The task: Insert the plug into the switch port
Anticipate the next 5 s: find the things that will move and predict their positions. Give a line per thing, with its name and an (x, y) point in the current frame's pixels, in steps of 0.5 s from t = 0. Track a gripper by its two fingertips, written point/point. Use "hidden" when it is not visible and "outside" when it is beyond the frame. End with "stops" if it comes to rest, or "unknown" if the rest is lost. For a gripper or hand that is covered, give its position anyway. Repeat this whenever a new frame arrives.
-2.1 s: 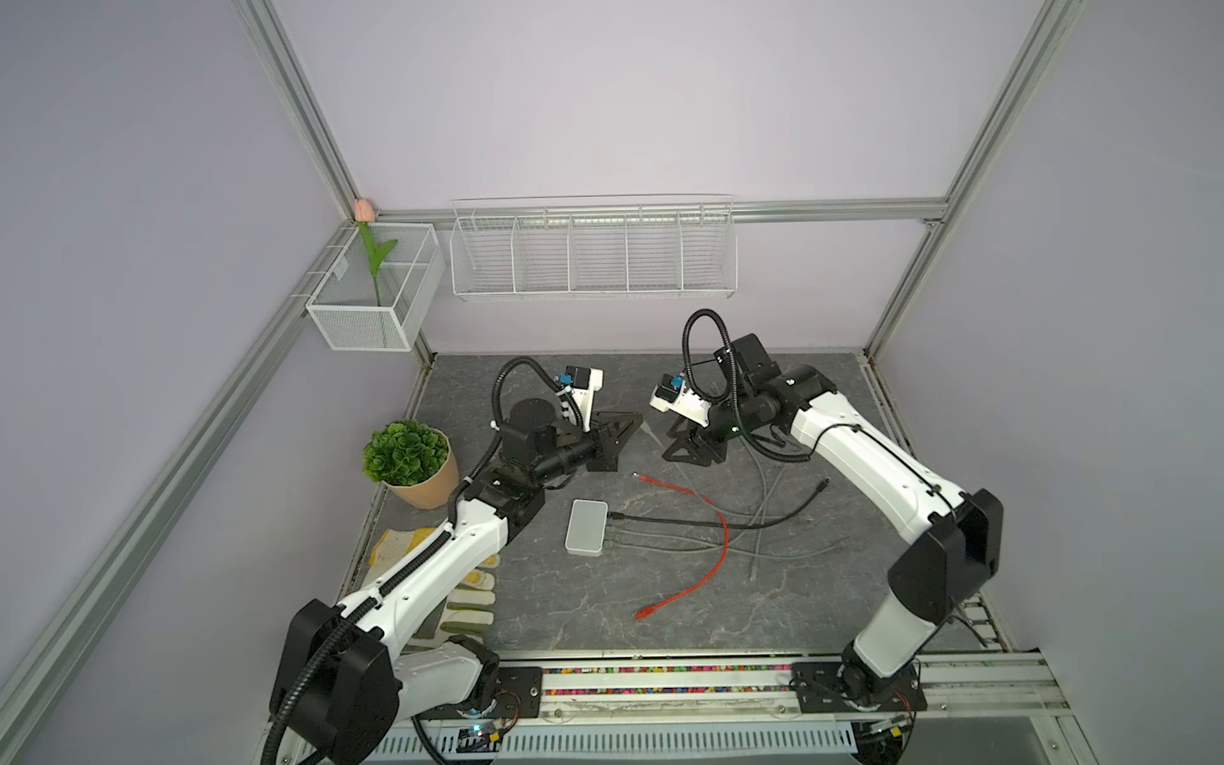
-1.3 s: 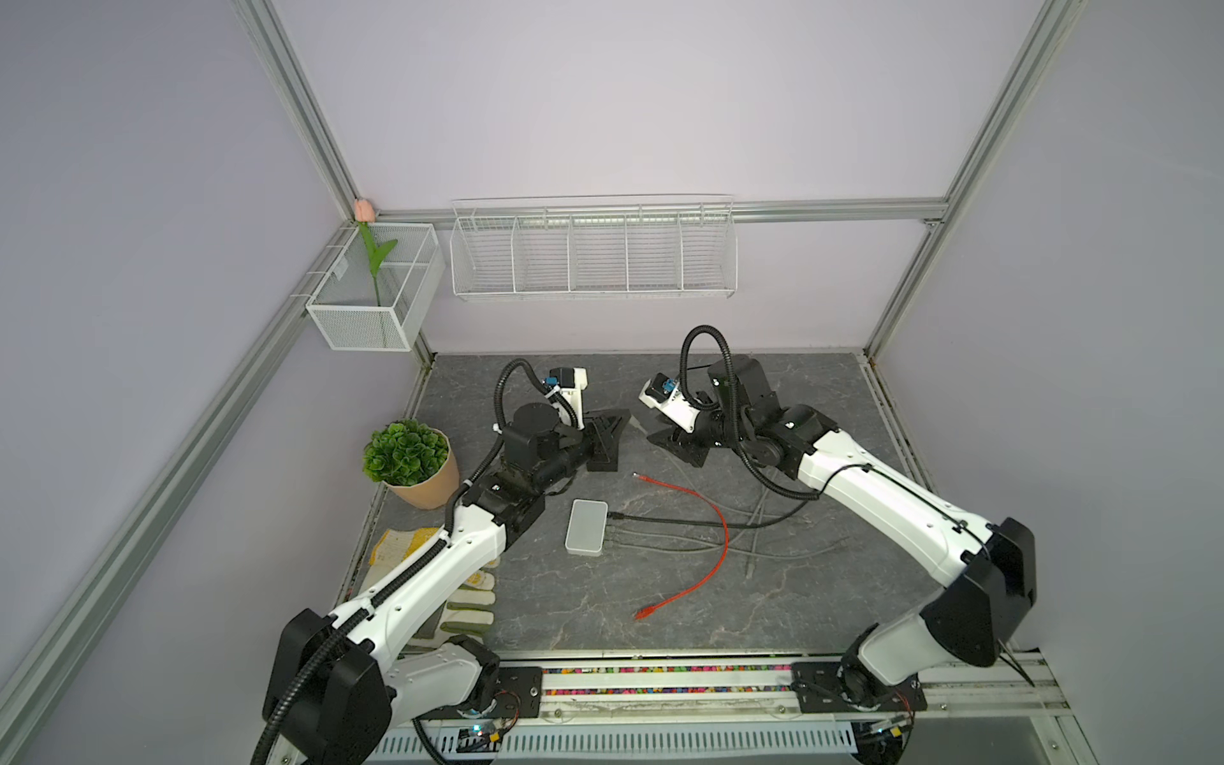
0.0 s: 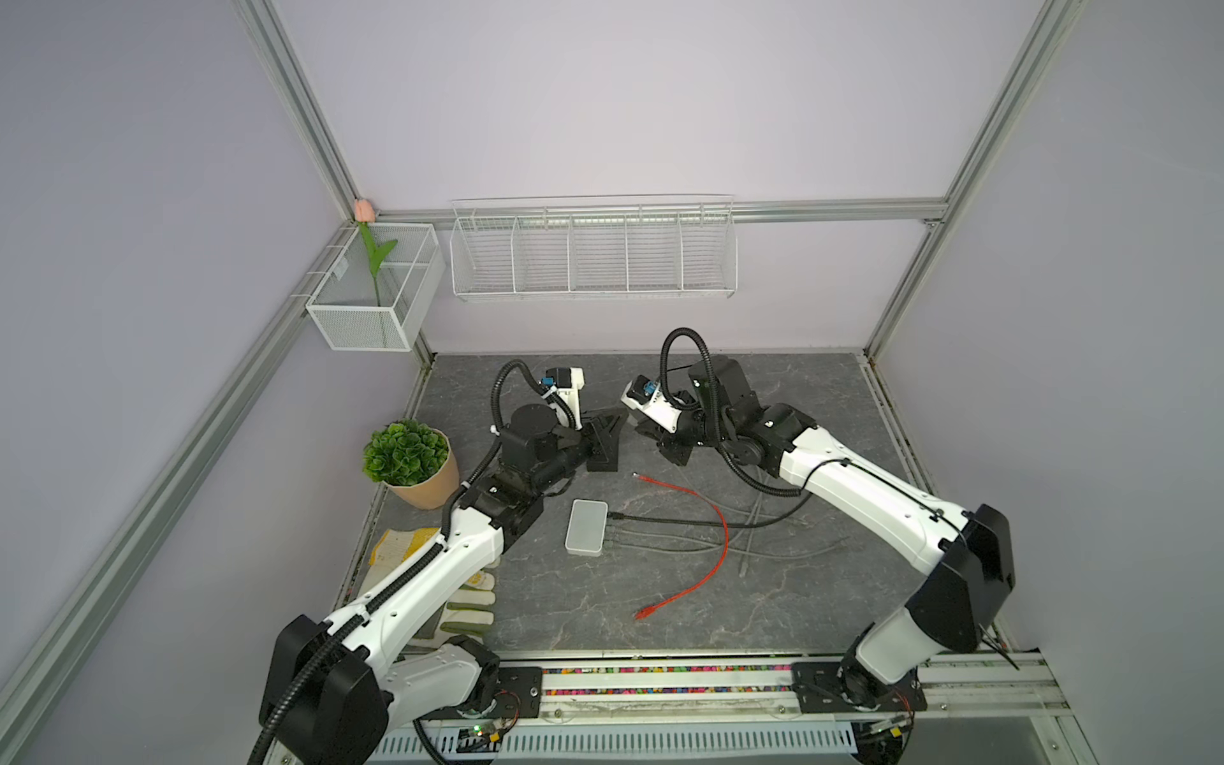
black network switch: (602, 442) (602, 442) (603, 442) (610, 445) (618, 451) stops
gray ethernet cable: (719, 520) (734, 509) (746, 497) (747, 494) (749, 499) stops
robot's left gripper: (621, 412)/(624, 412) (568, 412)/(590, 404) (573, 422)/(590, 414) (601, 428)/(617, 423) (605, 432)/(619, 426) (607, 434)/(621, 429) (610, 433)/(623, 428) (618, 436)/(631, 431) stops
robot's right gripper: (638, 429)/(639, 427) (664, 413)/(665, 412) (680, 438)/(681, 436) (682, 448)/(683, 447) (680, 461)/(680, 460) stops

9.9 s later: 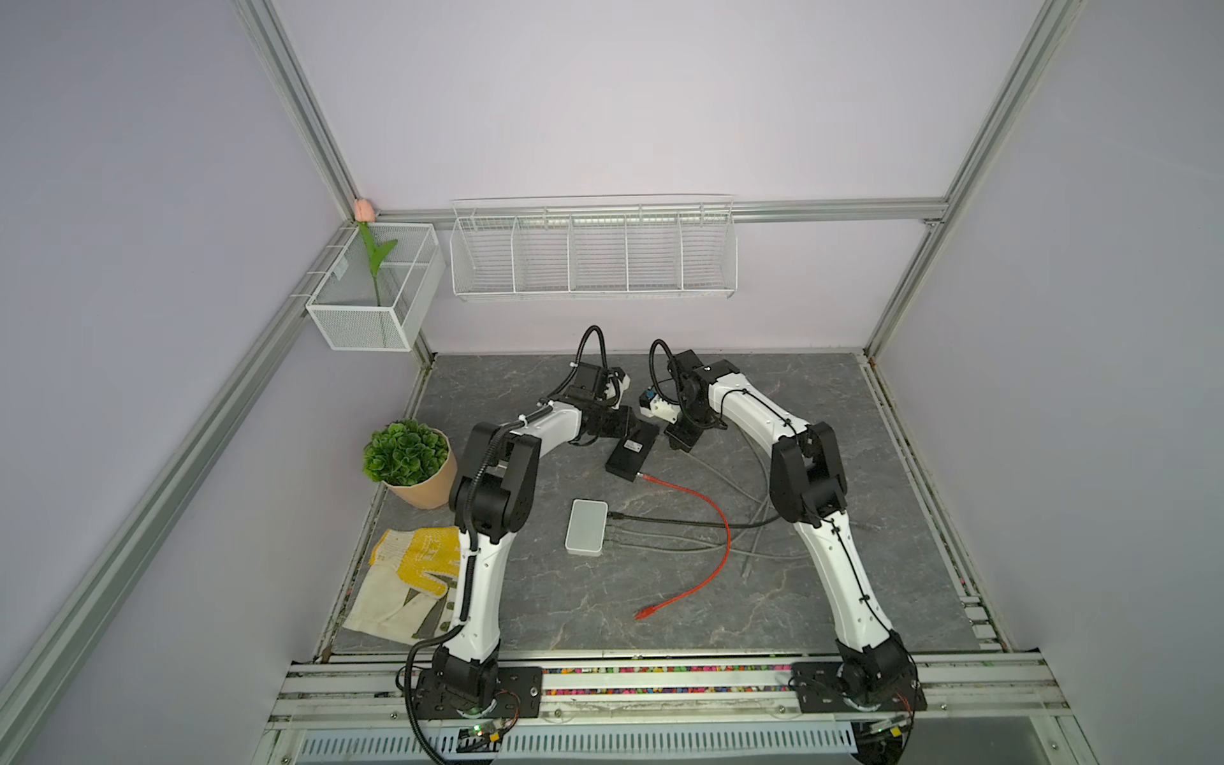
red ethernet cable: (729, 541) (734, 545) (737, 545) (737, 545) (733, 546) (729, 547) (738, 504) (761, 518) stops
robot's left gripper: (633, 428)/(644, 428) (632, 428)/(643, 428) (601, 410)/(618, 408) (603, 456)/(623, 457) (582, 470)/(604, 470) (575, 468)/(598, 468) (587, 442)/(609, 451) (607, 407)/(623, 427) (622, 402)/(636, 426) (643, 407)/(656, 428) (649, 416)/(651, 419)
robot's right gripper: (673, 446)/(673, 445) (667, 442)/(670, 436) (676, 437)/(685, 424) (683, 505)/(693, 490) (667, 489)/(677, 476) (663, 482)/(664, 480) (669, 392)/(670, 389) (666, 415)/(666, 411) (657, 430)/(656, 427) (651, 441)/(650, 438) (647, 444)/(646, 441)

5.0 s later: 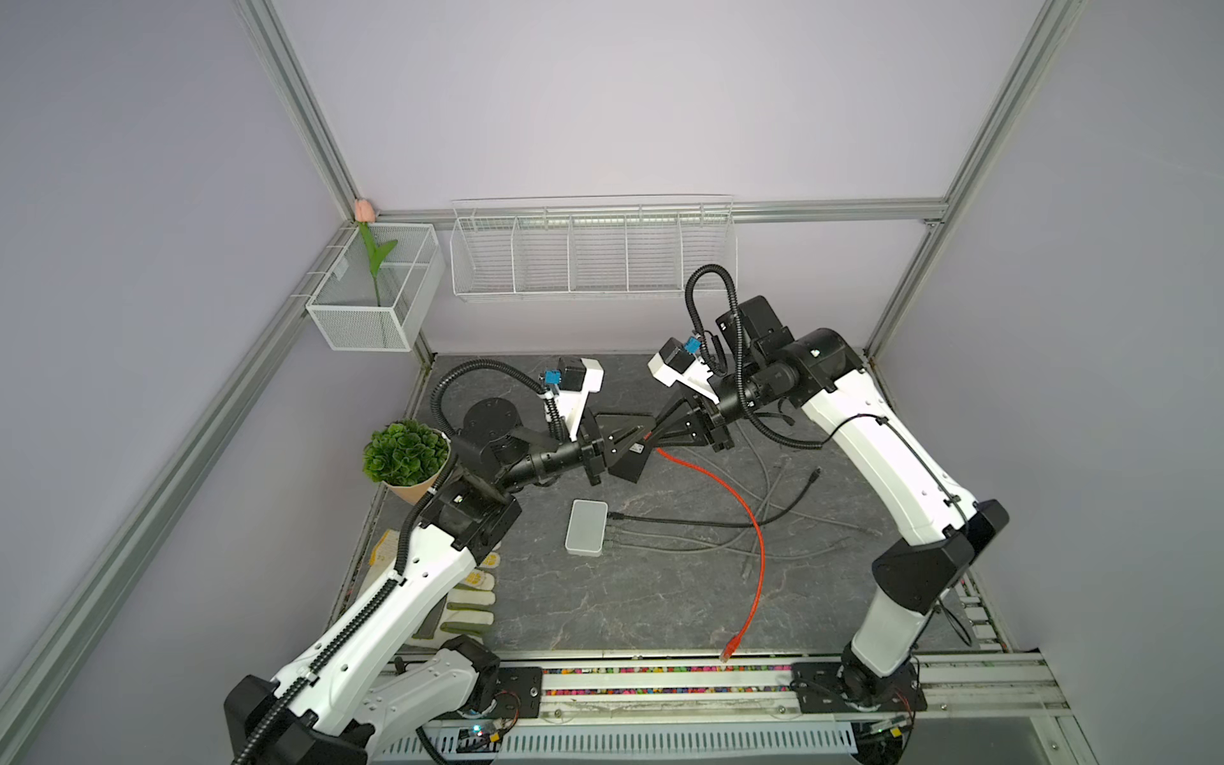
red ethernet cable: (759, 524) (744, 514) (733, 489) (722, 471) (712, 453) (708, 450) (709, 459) (757, 454) (788, 486) (786, 487) (776, 490)
robot's left gripper: (649, 416)/(651, 419) (633, 406)/(636, 408) (608, 386)/(611, 386) (604, 389)/(607, 389) (602, 390)/(606, 390) (601, 390)/(604, 389) (585, 390)/(611, 389) (544, 388)/(570, 381) (568, 423)/(590, 416) (595, 437)/(615, 432) (607, 438)/(625, 433)
robot's right gripper: (647, 444)/(646, 441) (662, 453)/(665, 434) (648, 422)/(656, 405) (633, 419)/(640, 404) (620, 427)/(627, 411) (615, 419)/(618, 413) (617, 418)/(618, 416) (669, 408)/(670, 407) (678, 469)/(679, 468) stops

